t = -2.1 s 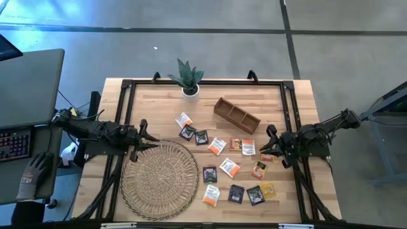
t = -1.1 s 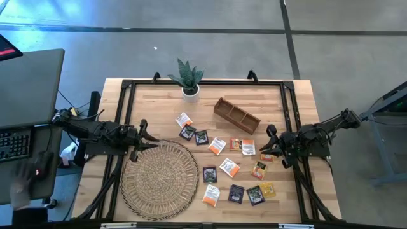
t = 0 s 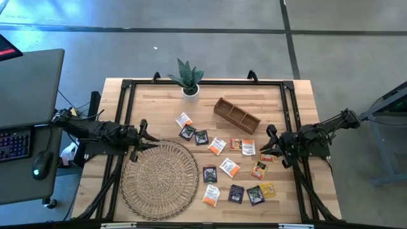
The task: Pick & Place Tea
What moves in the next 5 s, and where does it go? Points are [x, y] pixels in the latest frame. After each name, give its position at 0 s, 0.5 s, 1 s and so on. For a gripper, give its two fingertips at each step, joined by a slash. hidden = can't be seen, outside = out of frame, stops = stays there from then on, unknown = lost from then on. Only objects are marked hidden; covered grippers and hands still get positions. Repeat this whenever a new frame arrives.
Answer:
robot's left gripper: [159, 142]/[158, 146] [159, 142]/[158, 146] [159, 142]/[158, 146] [159, 142]/[158, 146] [160, 140]/[159, 144] [160, 132]/[160, 136] [157, 126]/[157, 130] stops
robot's right gripper: [261, 153]/[260, 151] [261, 153]/[260, 151] [261, 153]/[260, 151] [261, 153]/[260, 151] [262, 147]/[261, 145] [266, 132]/[265, 130] [261, 124]/[262, 118] [264, 148]/[266, 142] [267, 149]/[270, 143] [266, 149]/[269, 144] [267, 149]/[267, 148]

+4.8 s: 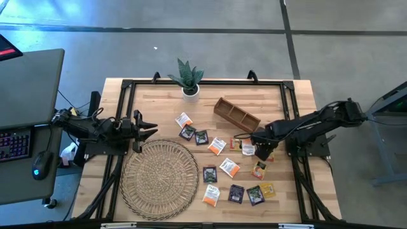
yellow and red tea packet: [268, 153] hidden hidden hidden hidden hidden [251, 122] stops
yellow and red tea packet: [259, 170] [259, 170] [259, 170] [259, 170] [259, 170] [259, 170] [259, 170] hidden hidden hidden [247, 163]
robot's left gripper: [158, 126]/[158, 130] [158, 126]/[158, 130] [158, 126]/[158, 130] [158, 126]/[158, 130] [158, 126]/[158, 130] [158, 126]/[158, 130] [158, 126]/[158, 130] [159, 128]/[159, 132] [173, 128]/[174, 132] [177, 127]/[178, 131] [176, 126]/[177, 130]
robot's right gripper: [267, 149]/[270, 146] [261, 146]/[261, 146] [241, 120]/[242, 120] [250, 113]/[250, 113] [252, 116]/[253, 115] [245, 119]/[247, 116] [245, 157]/[246, 153] [257, 172]/[259, 164] [262, 169]/[265, 162] [257, 168]/[259, 162] [251, 162]/[251, 161]

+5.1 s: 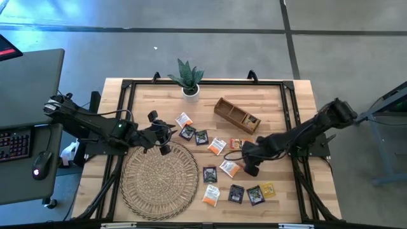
yellow and red tea packet: [247, 163] hidden hidden hidden hidden [251, 120] [251, 120] [251, 120] [251, 120] [251, 120] [247, 122]
yellow and red tea packet: [237, 145] [237, 145] [237, 145] [237, 145] [237, 145] [237, 145] [237, 145] [237, 145] [238, 145] [238, 147] [231, 151]
robot's right gripper: [249, 159]/[249, 159] [251, 120]/[251, 120] [257, 114]/[257, 114] [256, 116]/[258, 113] [236, 139]/[238, 135] [228, 168]/[229, 162] [229, 171]/[229, 165] [235, 143]/[236, 137] [237, 145]/[238, 139] [239, 148]/[239, 145] [228, 150]/[228, 149]

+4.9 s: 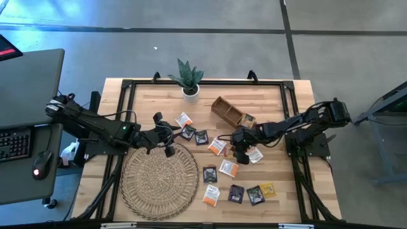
robot's right gripper: [230, 150]/[230, 150] [233, 148]/[233, 146] [237, 152]/[237, 147] [240, 152]/[240, 152] [245, 126]/[245, 126] [248, 110]/[248, 110] [247, 114]/[246, 113] [243, 119]/[242, 116] [234, 126]/[234, 126] [242, 121]/[242, 120] [247, 118]/[247, 118]

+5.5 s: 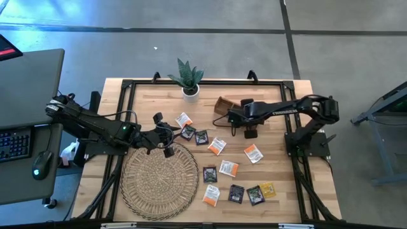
wooden compartment box: [238, 113] [240, 112] [241, 110] [243, 109] stops
robot's left gripper: [181, 129]/[182, 133] [181, 129]/[182, 133] [181, 129]/[182, 133] [181, 129]/[182, 133] [181, 129]/[182, 133] [181, 128]/[182, 132] [181, 131]/[183, 135] [182, 131]/[183, 135] [183, 133]/[184, 137] [190, 127]/[191, 131] [190, 122]/[191, 127]
robot's right gripper: [248, 119]/[248, 119] [253, 112]/[253, 112] [250, 118]/[250, 118] [254, 112]/[254, 112] [258, 108]/[258, 108] [253, 114]/[253, 114] [243, 153]/[243, 152] [242, 182]/[242, 177] [266, 193]/[266, 187] [267, 186]/[266, 181] [266, 179]/[265, 178]

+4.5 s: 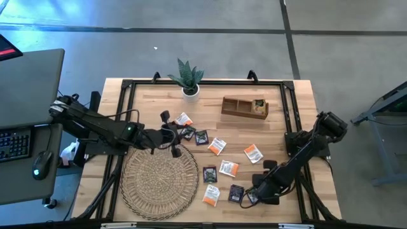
yellow tea packet: hidden hidden hidden [234, 163] [233, 163] [233, 163] [233, 162] [233, 160] [232, 159] [232, 153] [234, 148]
robot's left gripper: [190, 127]/[191, 131] [190, 122]/[191, 127] [203, 136]/[203, 141] [221, 155]/[217, 162] [237, 152]/[233, 161] [234, 155]/[231, 161] [230, 153]/[227, 159] [231, 154]/[227, 162] [230, 158]/[229, 159] [228, 159]/[228, 159] [225, 145]/[225, 145]
robot's right gripper: [267, 186]/[266, 181] [266, 179]/[265, 178] [245, 167]/[245, 166] [233, 161]/[233, 160] [234, 164]/[234, 164] [234, 163]/[234, 163] [235, 161]/[235, 161] [234, 160]/[234, 160] [234, 159]/[234, 157] [232, 156]/[232, 152] [231, 149]/[232, 145]

